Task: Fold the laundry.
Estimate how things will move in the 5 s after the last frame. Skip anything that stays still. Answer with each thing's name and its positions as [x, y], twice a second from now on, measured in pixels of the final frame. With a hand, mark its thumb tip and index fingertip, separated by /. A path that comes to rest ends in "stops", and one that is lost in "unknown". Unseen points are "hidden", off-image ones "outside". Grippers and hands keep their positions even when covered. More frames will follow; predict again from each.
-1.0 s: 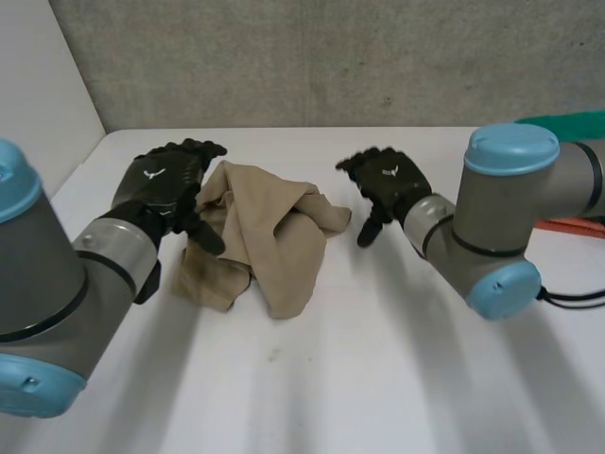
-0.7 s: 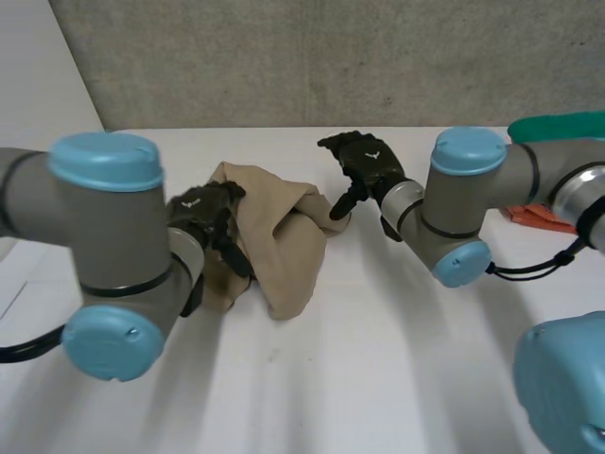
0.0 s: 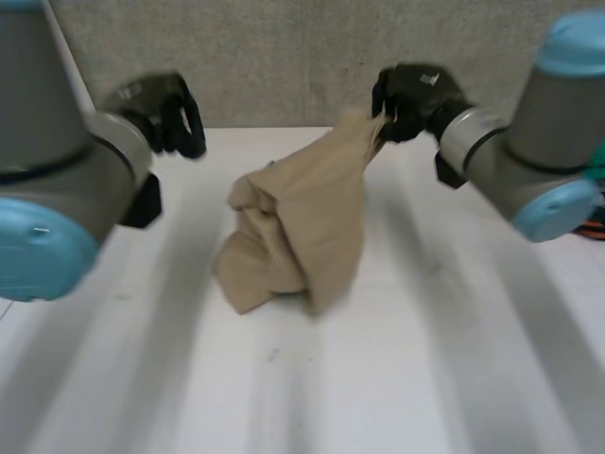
khaki shorts: [298, 219] [394, 274] [377, 288] [305, 286] [286, 288] [292, 292] [306, 173] [300, 147] [280, 203] [259, 259] [255, 270]
left robot hand: [193, 153]/[201, 145] [250, 294]/[253, 210] [337, 324]/[336, 276] [244, 253]/[250, 223] [164, 259]/[170, 188] [179, 330]/[188, 275] outside outside outside [185, 265]/[207, 177] [204, 366]/[234, 275]
right robot hand: [385, 134]/[376, 114] [376, 170]/[367, 154] [338, 194]/[321, 166] [391, 244]/[374, 218] [412, 249]/[377, 192] [388, 252]/[356, 224] outside outside outside [427, 260]/[391, 208] [405, 290]/[366, 245]

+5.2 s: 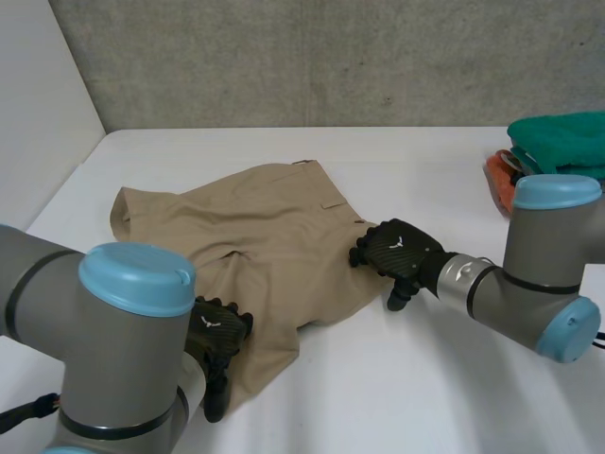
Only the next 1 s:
khaki shorts: [255, 270] [263, 278] [326, 342]
left robot hand: [214, 417]/[248, 324] [207, 355]/[232, 317] [182, 404]/[228, 352]
right robot hand: [393, 305]/[354, 263] [405, 291]/[388, 275] [508, 397]/[484, 386]

